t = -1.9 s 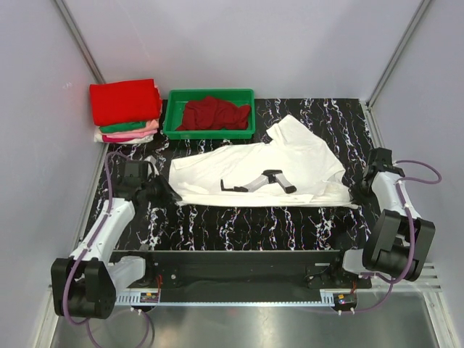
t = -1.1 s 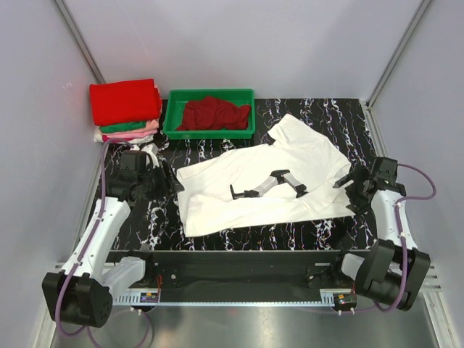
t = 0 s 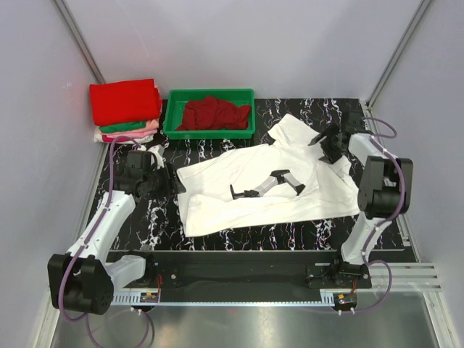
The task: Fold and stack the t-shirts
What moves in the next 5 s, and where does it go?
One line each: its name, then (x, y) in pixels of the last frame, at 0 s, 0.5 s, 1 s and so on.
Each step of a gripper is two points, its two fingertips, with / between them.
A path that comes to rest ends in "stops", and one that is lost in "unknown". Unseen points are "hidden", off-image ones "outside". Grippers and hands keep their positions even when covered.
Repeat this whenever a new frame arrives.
white printed t-shirt: (270, 183) (270, 183) (270, 183) (270, 182) (270, 179) (269, 176) stops
robot's left gripper: (171, 193)/(185, 189) (172, 194)/(185, 190) (179, 205)/(191, 199) (184, 178)/(196, 173) (175, 168)/(187, 165) (190, 169)/(201, 166) (188, 152)/(198, 151) (181, 163)/(193, 160) (191, 180)/(201, 178) (186, 181)/(197, 178) (193, 183)/(194, 183)
robot's right gripper: (310, 146)/(320, 159) (311, 137)/(323, 152) (301, 184)/(315, 197) (302, 189)/(317, 202) (301, 188)/(317, 201) (290, 191)/(303, 203) stops

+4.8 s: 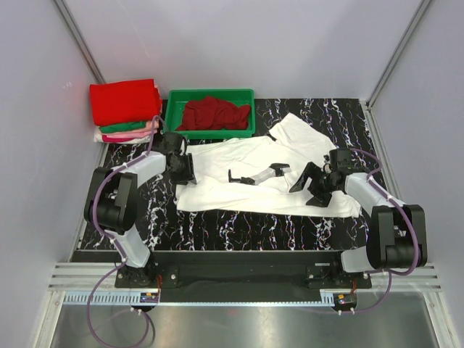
white printed t-shirt: (268, 173) (268, 173) (267, 173) (265, 173) (264, 178) (262, 181) (262, 181) (261, 182) (259, 187) (256, 204) (257, 207)
robot's left gripper: (188, 183)/(195, 182) (189, 181)/(189, 181) (174, 198)/(183, 195) (178, 195)/(198, 190) (190, 202)/(209, 198) (190, 240)/(209, 234) (182, 238)/(206, 231) (194, 218)/(195, 217) (183, 217)/(183, 216) (171, 241)/(187, 233) (165, 202)/(188, 193)
robot's right gripper: (291, 191)/(306, 203) (291, 192)/(306, 203) (290, 193)/(306, 205) (298, 190)/(316, 203) (297, 200)/(312, 214) (301, 218)/(317, 235) (303, 197)/(323, 213) (305, 215)/(316, 225) (313, 217)/(313, 217) (312, 218)/(325, 235) (304, 155)/(321, 172)

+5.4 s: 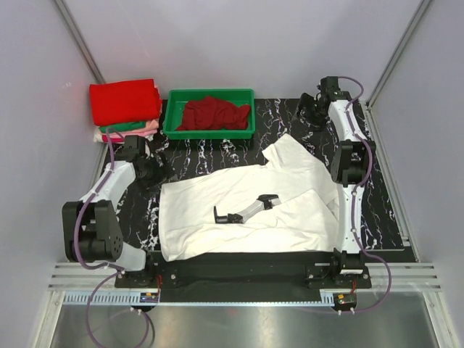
white printed t-shirt: (257, 207) (257, 207) (257, 207) (257, 207) (257, 207) (257, 207) (256, 206) (255, 202) (255, 194) (254, 194) (251, 203)
robot's left gripper: (158, 191)/(177, 179) (157, 189)/(174, 178) (161, 188)/(175, 178) (162, 190)/(176, 181) (161, 190)/(176, 183) (168, 191)/(177, 186) (172, 182)/(172, 182) (174, 160)/(174, 160) (174, 155)/(174, 155) (171, 166)/(171, 166) (169, 175)/(169, 175)
robot's right gripper: (291, 122)/(307, 130) (281, 131)/(291, 136) (284, 137)/(284, 137) (283, 138)/(283, 138) (283, 139)/(283, 139) (283, 139)/(283, 139) (283, 139)/(283, 139) (291, 136)/(291, 136) (304, 111)/(304, 111) (309, 134)/(309, 134) (321, 178)/(321, 178)

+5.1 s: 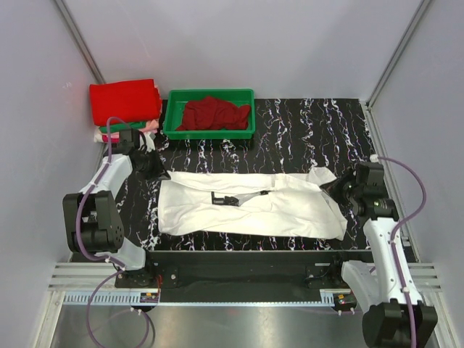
white printed t-shirt: (251, 204) (251, 205) (251, 200) (251, 188) (269, 180) (277, 176) stops
robot's left gripper: (169, 177)/(169, 177) (160, 185)/(166, 182) (169, 172)/(180, 170) (182, 189)/(191, 189) (232, 226)/(240, 225) (243, 215)/(252, 215) (259, 234)/(268, 236) (266, 238)/(275, 240) (268, 238)/(275, 240) (272, 239)/(272, 239) (274, 233)/(274, 233)
robot's right gripper: (322, 187)/(322, 187) (323, 201)/(332, 219) (305, 211)/(314, 227) (306, 172)/(315, 187) (304, 117)/(312, 129) (300, 105)/(311, 119) (323, 93)/(338, 110) (325, 133)/(344, 148) (324, 137)/(343, 152) (323, 140)/(342, 155) (323, 141)/(342, 156)

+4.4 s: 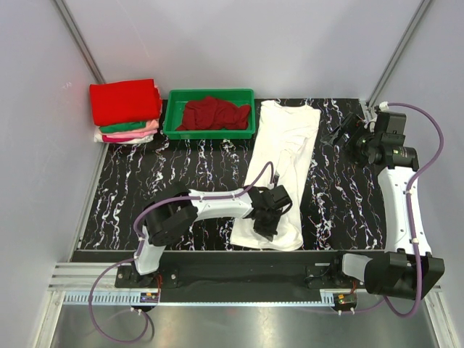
white printed t-shirt: (277, 176) (277, 178) (276, 179) (276, 179) (276, 179) (276, 179) (274, 182) (273, 184) stops
robot's left gripper: (272, 239)/(272, 239) (274, 234)/(274, 234) (264, 236)/(271, 238) (264, 240)/(271, 241) (268, 240)/(272, 241) (272, 240)/(272, 240) (261, 242)/(261, 242) (253, 238)/(253, 238) (234, 253)/(248, 254) (230, 221)/(247, 223) (216, 220)/(233, 221)
robot's right gripper: (323, 140)/(342, 155) (323, 141)/(342, 156) (322, 143)/(341, 157) (322, 143)/(340, 157) (321, 143)/(340, 157) (321, 143)/(340, 157) (321, 143)/(340, 158) (320, 145)/(339, 159) (315, 149)/(333, 163) (286, 171)/(304, 184) (280, 150)/(295, 161)

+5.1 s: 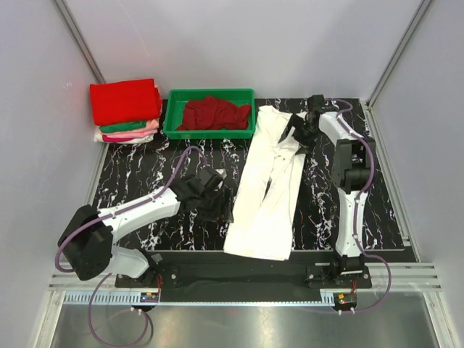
white printed t-shirt: (270, 184) (280, 165) (281, 165) (281, 165) (281, 165) (281, 165) (281, 166) (281, 169) (281, 170) (281, 161) (281, 159)
robot's left gripper: (216, 220)/(232, 220) (219, 217)/(234, 218) (233, 212)/(247, 212) (243, 224)/(256, 223) (242, 226)/(254, 225) (245, 225)/(256, 224) (252, 224)/(255, 224) (256, 236)/(256, 236) (254, 213)/(254, 213) (256, 184)/(256, 184) (254, 172)/(255, 172)
robot's right gripper: (280, 143)/(296, 154) (285, 123)/(301, 134) (304, 135)/(324, 147) (302, 209)/(315, 220) (305, 218)/(315, 229) (307, 224)/(311, 227) (309, 224)/(309, 224) (312, 224)/(312, 224) (314, 209)/(314, 209) (310, 175)/(310, 175) (307, 165)/(307, 165)

